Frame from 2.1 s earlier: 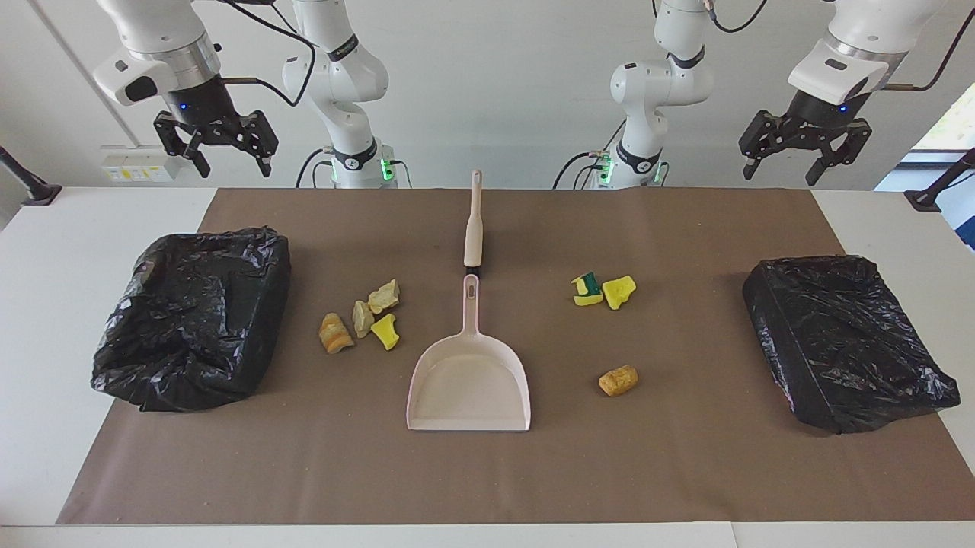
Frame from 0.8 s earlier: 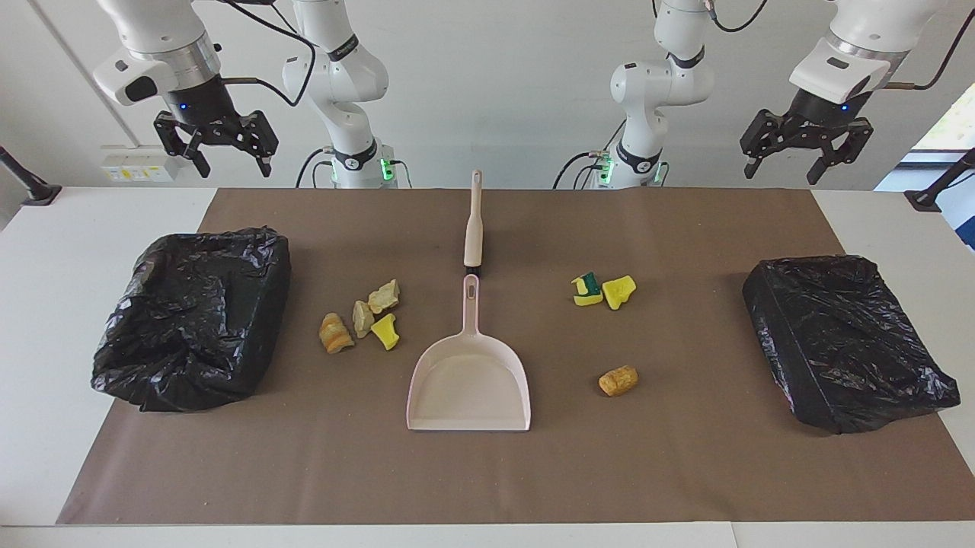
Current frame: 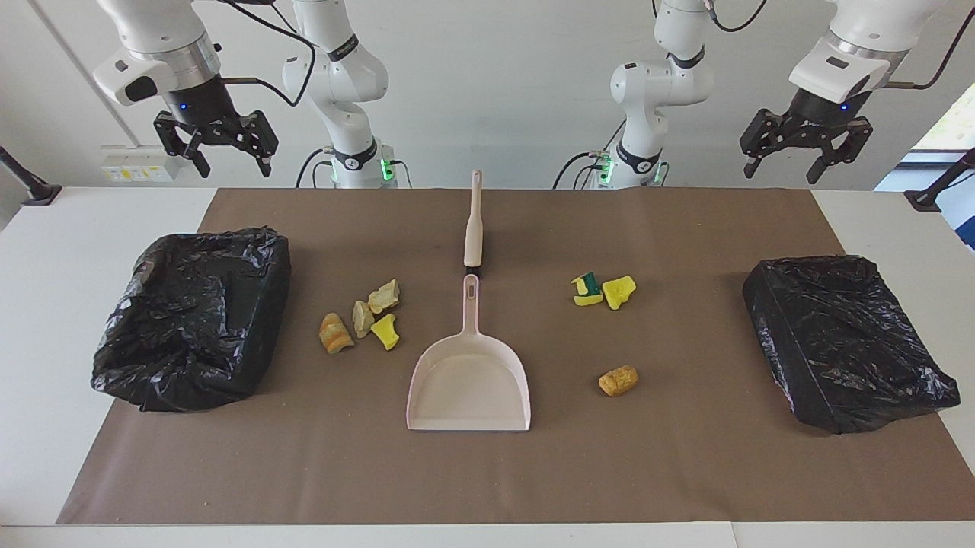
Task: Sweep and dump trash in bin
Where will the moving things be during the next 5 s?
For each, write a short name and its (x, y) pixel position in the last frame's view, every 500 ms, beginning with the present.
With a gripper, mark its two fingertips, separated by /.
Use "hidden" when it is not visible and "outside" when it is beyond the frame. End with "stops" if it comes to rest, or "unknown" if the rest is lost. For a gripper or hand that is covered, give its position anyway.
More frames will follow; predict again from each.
hand brush with beige handle: (474, 227) (474, 227) (474, 227) (474, 227) (474, 227) (474, 227) (474, 227) (474, 227) (474, 227) (477, 229) (493, 233)
robot's left gripper: (753, 174)/(811, 179) (753, 174)/(812, 178) (754, 174)/(812, 178) (748, 171)/(807, 176) (702, 175)/(759, 181) (588, 201)/(637, 205) (495, 191)/(536, 196) (462, 180)/(497, 185) (461, 191)/(495, 195) (472, 199)/(484, 200) (489, 198)/(499, 198)
robot's right gripper: (209, 174)/(266, 174) (209, 174)/(266, 174) (210, 174)/(266, 174) (210, 174)/(266, 174) (209, 174)/(266, 174) (213, 173)/(269, 173) (233, 201)/(284, 201) (257, 232)/(307, 230) (275, 258)/(323, 255) (275, 259)/(323, 256) (284, 259)/(331, 255)

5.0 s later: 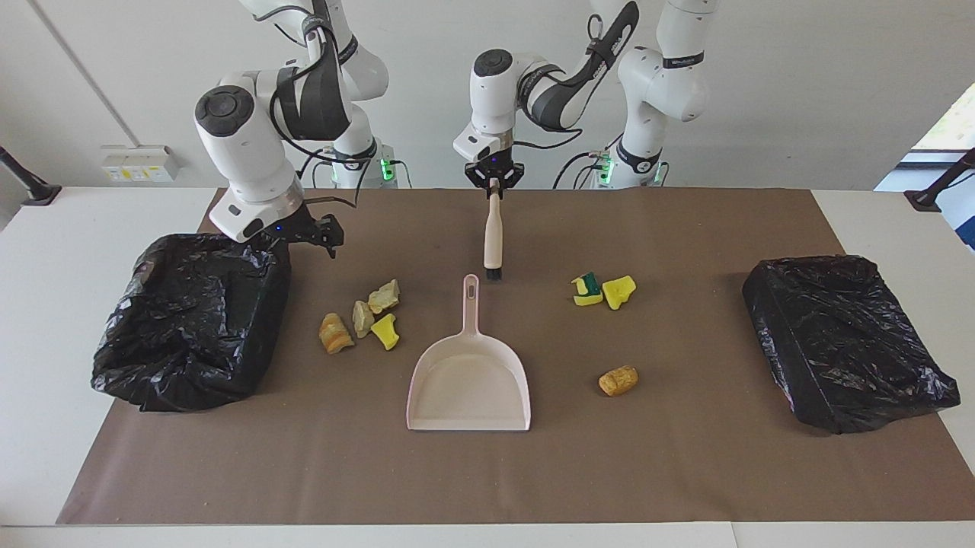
hand brush with beige handle: (494, 233) (564, 258) (646, 292) (688, 306) (680, 305) (677, 304) (666, 304) (657, 303) (650, 302) (619, 294) (570, 275)
pink dustpan: (469, 373) (469, 373) (469, 373) (469, 373) (469, 373) (472, 375) (481, 372) (490, 324) (495, 287) (499, 272) (500, 270)
green and yellow sponge piece: (587, 289) (587, 289) (587, 289) (587, 289) (587, 289) (587, 289) (587, 289) (587, 289) (587, 289) (566, 287) (530, 274)
yellow sponge wedge with green backing: (619, 291) (619, 291) (619, 291) (619, 291) (619, 291) (619, 291) (619, 291) (619, 291) (619, 291) (594, 285) (552, 268)
robot's left gripper: (490, 198)/(500, 198) (545, 221)/(556, 219) (627, 252)/(638, 249) (663, 262)/(674, 260) (656, 263)/(667, 261) (656, 263)/(667, 261) (646, 262)/(657, 260) (637, 260)/(648, 259) (633, 259)/(644, 258) (611, 254)/(622, 253) (555, 233)/(566, 233)
robot's right gripper: (284, 259)/(332, 255) (340, 266)/(389, 264) (412, 305)/(458, 303) (443, 300)/(485, 296) (446, 303)/(485, 300) (458, 306)/(474, 305) (443, 308)/(456, 303) (429, 284)/(439, 274) (421, 260)/(426, 249) (438, 249)/(442, 238) (441, 248)/(445, 238)

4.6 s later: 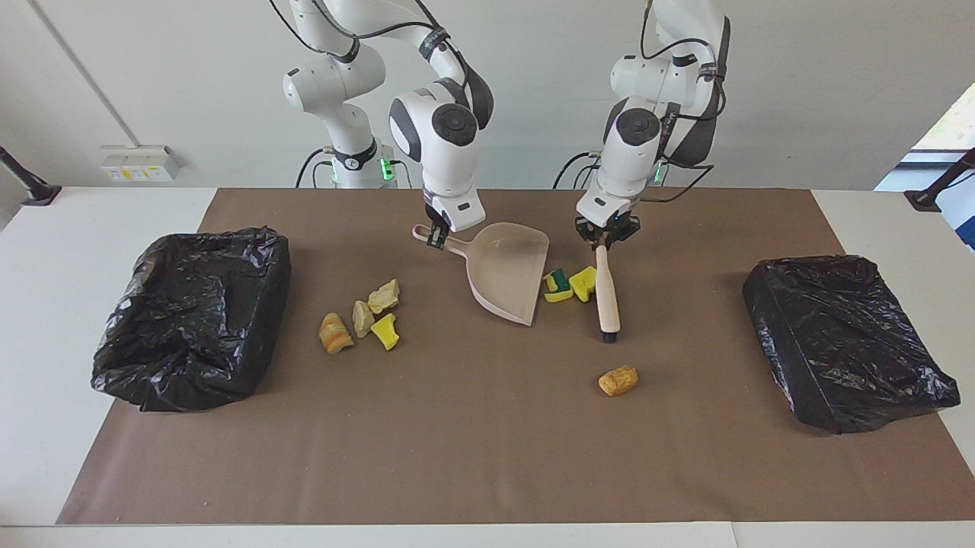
hand brush with beige handle: (606, 291) (556, 269) (539, 262) (588, 288) (638, 325) (666, 353) (633, 349) (588, 333) (601, 337) (599, 350) (577, 345)
pink dustpan: (500, 269) (500, 271) (500, 271) (506, 286) (508, 295) (509, 300) stops
green and yellow sponge piece: (558, 286) (520, 270) (501, 270) (508, 285) (510, 294) (511, 300) stops
yellow sponge wedge with green backing: (583, 283) (540, 262) (520, 257) (528, 276) (531, 286) (532, 291) stops
golden brown bread roll: (617, 381) (617, 381) (617, 381) (617, 381) (617, 381) (617, 381) (601, 377) (561, 364) (556, 361) (556, 361) (549, 355)
robot's left gripper: (596, 249)/(606, 249) (547, 228)/(557, 229) (527, 221)/(538, 221) (569, 243)/(580, 243) (637, 279)/(649, 280) (656, 306)/(668, 307) (630, 302)/(641, 304) (593, 287)/(603, 290) (607, 291)/(618, 294) (621, 308)/(632, 312) (592, 303)/(603, 308)
robot's right gripper: (438, 248)/(442, 238) (441, 249)/(445, 238) (441, 249)/(445, 239) (444, 257)/(449, 247) (437, 282)/(443, 272) (447, 270)/(453, 261) stops

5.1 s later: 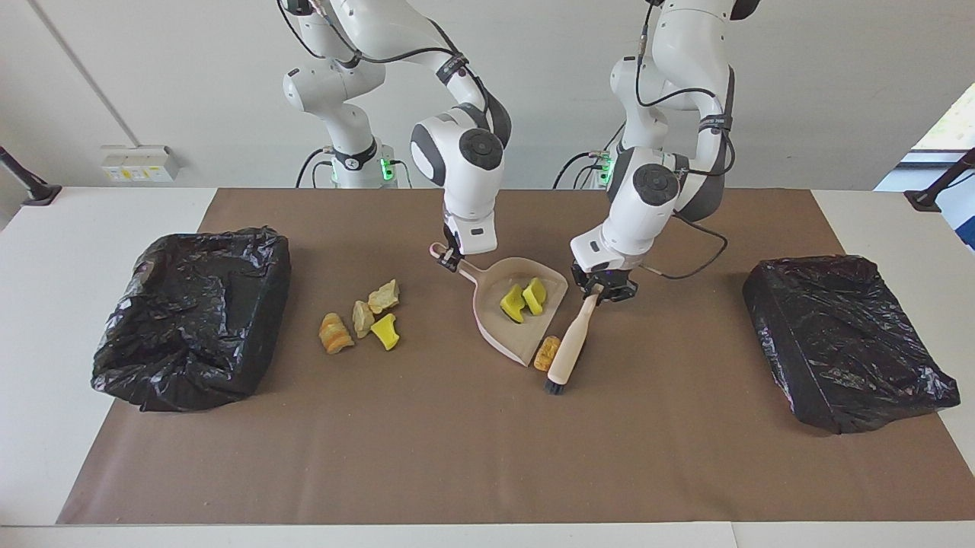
hand brush with beige handle: (571, 342) (537, 311) (551, 314) (575, 327) (575, 309) (540, 272) (528, 243) (530, 234) stops
pink dustpan: (512, 304) (512, 304) (512, 304) (487, 310) (394, 293) (268, 282) (180, 272) (170, 268) (164, 266) (158, 261) (158, 249)
green and yellow sponge piece: (512, 303) (509, 286) (507, 285) (483, 291) (392, 270) (271, 258) (183, 249) (177, 249) (200, 262) (213, 268) (225, 261)
yellow sponge wedge with green backing: (535, 295) (530, 294) (529, 292) (505, 298) (418, 279) (297, 267) (211, 259) (208, 259) (231, 268) (244, 274) (244, 274)
golden brown bread roll: (547, 353) (495, 319) (499, 321) (471, 328) (373, 312) (245, 302) (159, 292) (172, 293) (211, 310) (225, 329) (228, 335)
robot's left gripper: (588, 299)/(599, 304) (555, 268)/(565, 273) (564, 270)/(574, 274) (586, 284)/(597, 288) (586, 266)/(597, 270) (534, 231)/(545, 232) (517, 203)/(527, 203) (521, 197)/(530, 197) (521, 197)/(531, 196) (519, 199)/(537, 198) (516, 213)/(552, 213)
robot's right gripper: (452, 270)/(458, 260) (452, 270)/(458, 260) (451, 270)/(458, 261) (429, 273)/(437, 263) (328, 250)/(339, 239) (200, 235)/(213, 224) (92, 223)/(106, 213) (78, 235)/(88, 223) (80, 247)/(84, 233) (70, 240)/(73, 225) (79, 216)/(82, 200)

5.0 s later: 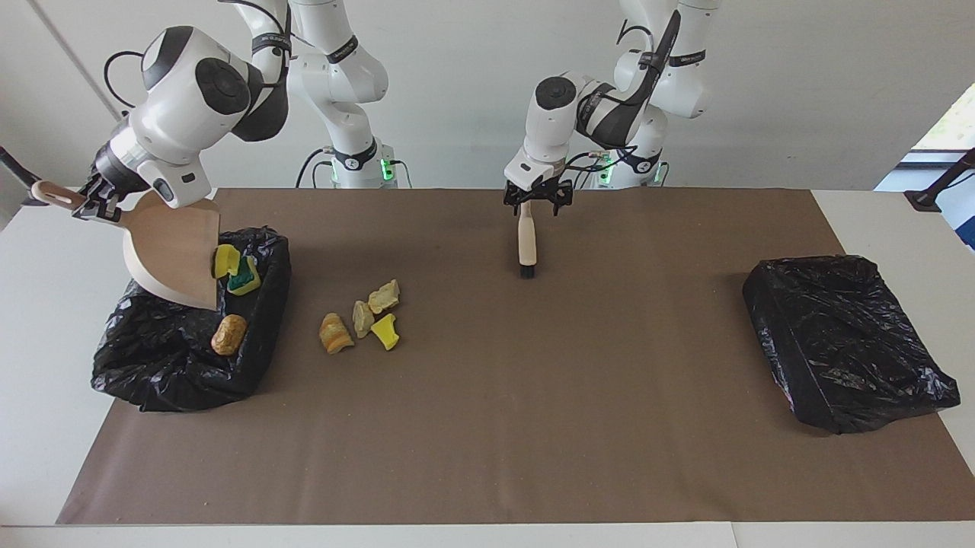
pink dustpan: (158, 248) (148, 251) (154, 258) (223, 278) (325, 309) (419, 344) (495, 377) (531, 387) (542, 386) stops
green and yellow sponge piece: (226, 260) (219, 260) (212, 268) hidden hidden (207, 274) stops
robot's left gripper: (517, 214)/(553, 214) (560, 255)/(604, 260) (626, 244)/(678, 251) (708, 201)/(766, 208) (750, 198)/(807, 202) (747, 197)/(805, 201) (745, 196)/(803, 201) (746, 195)/(803, 200) (741, 200)/(799, 205) (699, 241)/(757, 250) (605, 296)/(657, 306)
robot's right gripper: (79, 216)/(82, 200) (72, 218)/(74, 202) (59, 214)/(61, 198) (133, 236)/(142, 224) (240, 254)/(253, 245) (391, 271)/(405, 266) (481, 305)/(495, 304) (523, 319)/(538, 318) (525, 314)/(553, 313) (507, 260)/(550, 258) (505, 201)/(543, 196)

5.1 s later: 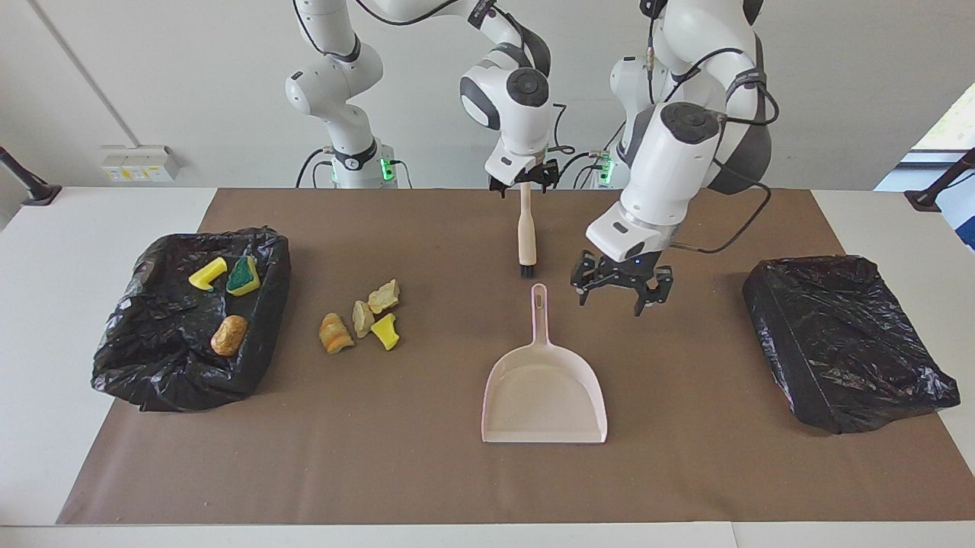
hand brush with beige handle: (527, 228) (527, 228) (526, 228) (515, 227) (452, 221) (370, 263) (320, 305) (324, 318) (351, 311) (387, 301) (448, 286)
pink dustpan: (544, 385) (544, 385) (544, 385) (535, 387) (533, 391) (523, 386) (521, 365) (532, 342) (537, 325) (534, 311) (528, 304)
striped brown croissant piece: (335, 333) (335, 333) (335, 333) (335, 333) (335, 333) (335, 333) (335, 333) (340, 331) (363, 323) (398, 313) (460, 300)
pale oval food scrap: (363, 318) (363, 318) (363, 318) (363, 318) (363, 318) (363, 318) (363, 318) (363, 318) (379, 313) (414, 304) (474, 289)
pale jagged food scrap: (384, 297) (384, 297) (384, 297) (384, 297) (384, 297) (384, 297) (384, 297) (384, 297) (396, 289) (413, 277) (418, 277)
small yellow sponge piece: (385, 330) (385, 330) (385, 330) (385, 330) (385, 330) (385, 330) (385, 330) (385, 330) (396, 331) (418, 332) (478, 328)
robot's left gripper: (588, 302)/(638, 312) (535, 321)/(579, 329) (523, 316)/(562, 323) (535, 320)/(550, 322) (540, 322)/(555, 325) (552, 324)/(565, 332) (575, 314)/(585, 325) (597, 307)/(603, 320) (598, 302)/(602, 315) (593, 289)/(596, 302) (591, 285)/(594, 297)
robot's right gripper: (504, 196)/(542, 192) (503, 196)/(537, 192) (511, 197)/(528, 195) (506, 189)/(515, 189) (441, 175)/(452, 175) (356, 203)/(368, 203) (309, 261)/(322, 261) (316, 269)/(328, 268) (340, 264)/(352, 264) (384, 254)/(395, 254) (438, 241)/(448, 240)

